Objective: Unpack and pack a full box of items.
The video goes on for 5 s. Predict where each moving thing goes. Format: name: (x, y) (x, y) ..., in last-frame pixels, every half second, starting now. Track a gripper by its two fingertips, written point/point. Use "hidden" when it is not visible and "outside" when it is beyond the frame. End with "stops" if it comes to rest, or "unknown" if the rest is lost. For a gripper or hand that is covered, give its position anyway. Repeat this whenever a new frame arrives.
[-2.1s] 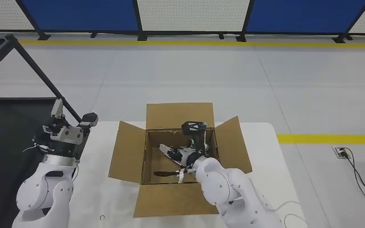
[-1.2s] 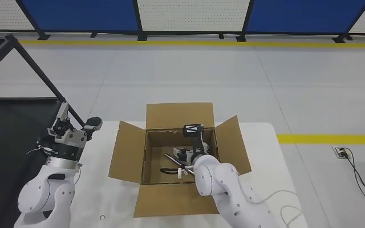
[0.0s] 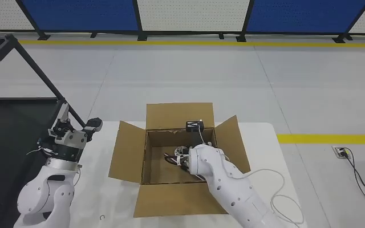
blue and white spray can: hidden hidden hidden hidden hidden (200, 151) (197, 147) (234, 145) (281, 144) (280, 148) (285, 160)
robot's right gripper: (179, 148)/(210, 147) (179, 147)/(209, 148) (182, 145)/(209, 147) (189, 143)/(199, 144) (190, 144)/(200, 144) (194, 149)/(205, 149) (188, 146)/(199, 145) (231, 141)/(242, 140) (279, 139)/(288, 142) (276, 141)/(286, 144) (281, 154)/(293, 157)

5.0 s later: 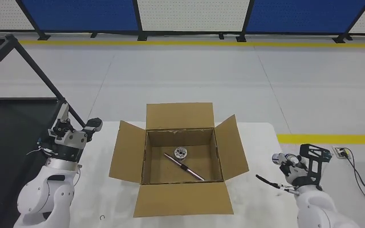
blue and white spray can: (285, 160) (278, 174) (274, 180) (272, 182) stops
robot's right gripper: (281, 154)/(293, 157) (276, 170)/(287, 173) (269, 174)/(281, 177) (267, 177)/(278, 180) (263, 168)/(299, 177) (266, 143)/(308, 147) (264, 142)/(306, 145) (196, 146)/(234, 126) (168, 156)/(198, 136) (169, 155)/(199, 136) (167, 158)/(194, 144)

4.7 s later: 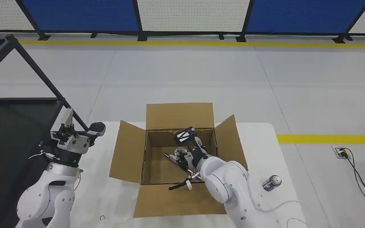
silver cylindrical machine part: (181, 153) (181, 153) (181, 153) (181, 153) (181, 153) (182, 154) (187, 154) (219, 161) (264, 182) (278, 194) (272, 198)
robot's right gripper: (168, 158)/(197, 140) (166, 159)/(193, 145) (168, 158)/(194, 146) (175, 154)/(185, 150) (169, 147)/(179, 142) (174, 160)/(186, 151) (173, 160)/(185, 151) (206, 170)/(219, 156) (271, 185)/(281, 174) (271, 199)/(283, 193) (269, 199)/(281, 194)

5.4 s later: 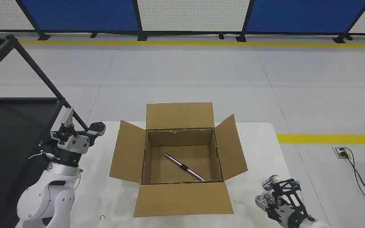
robot's left gripper: (102, 125)/(68, 108) (102, 125)/(68, 108) (102, 125)/(68, 108) (102, 125)/(68, 108) (102, 125)/(68, 108) (102, 125)/(68, 108) (106, 132)/(73, 115) (108, 141)/(72, 127) (108, 141)/(72, 127) (111, 142)/(72, 128) (109, 144)/(67, 131)
robot's right gripper: (258, 201)/(270, 197) (254, 199)/(266, 196) (254, 198)/(266, 196) (247, 203)/(276, 196) (258, 204)/(291, 189) (259, 204)/(291, 189) (243, 191)/(277, 162) (196, 182)/(228, 145) (197, 182)/(228, 145) (168, 170)/(193, 136) (167, 166)/(189, 138)

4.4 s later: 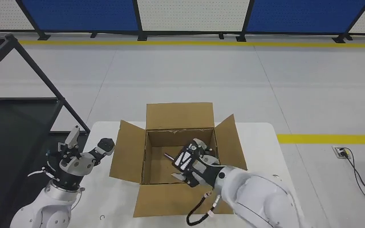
metal rod with black band: (184, 167) (184, 167) (184, 167) (184, 167) (184, 167) (184, 167) (184, 167) (184, 167) (184, 165) (185, 160) (184, 155)
robot's left gripper: (113, 141)/(74, 127) (109, 144)/(67, 131) (109, 144)/(67, 131) (103, 140)/(54, 128) stops
robot's right gripper: (172, 177)/(197, 140) (166, 164)/(189, 136) (168, 166)/(190, 139) (172, 169)/(193, 146) (178, 169)/(189, 158) (179, 171)/(189, 160) (179, 172)/(189, 163) (180, 173)/(187, 166) (183, 167)/(184, 165) (183, 160)/(184, 159) (181, 155)/(182, 154)

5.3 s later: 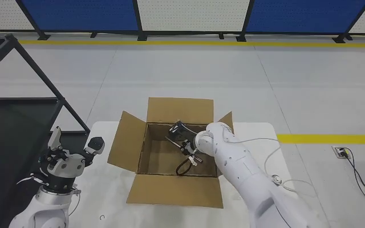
metal rod with black band: (184, 149) (191, 160) (192, 161) (190, 161) (189, 160) (179, 145) (171, 134) (181, 138) (187, 137) (207, 141) (250, 156)
robot's left gripper: (103, 140)/(55, 128) (103, 140)/(55, 128) (103, 140)/(55, 128) (103, 140)/(55, 128) (103, 140)/(55, 128) (103, 140)/(55, 128) (103, 140)/(55, 128) (103, 140)/(54, 128) (103, 140)/(55, 128) (106, 143)/(60, 131) (108, 144)/(64, 131)
robot's right gripper: (182, 150)/(183, 149) (190, 160)/(191, 159) (188, 166)/(193, 161) (188, 167)/(194, 162) (188, 161)/(189, 160) (179, 149)/(180, 148) (172, 137)/(172, 136) (184, 145)/(185, 144) (183, 145)/(184, 144) (202, 150)/(203, 149) (244, 163)/(244, 161)

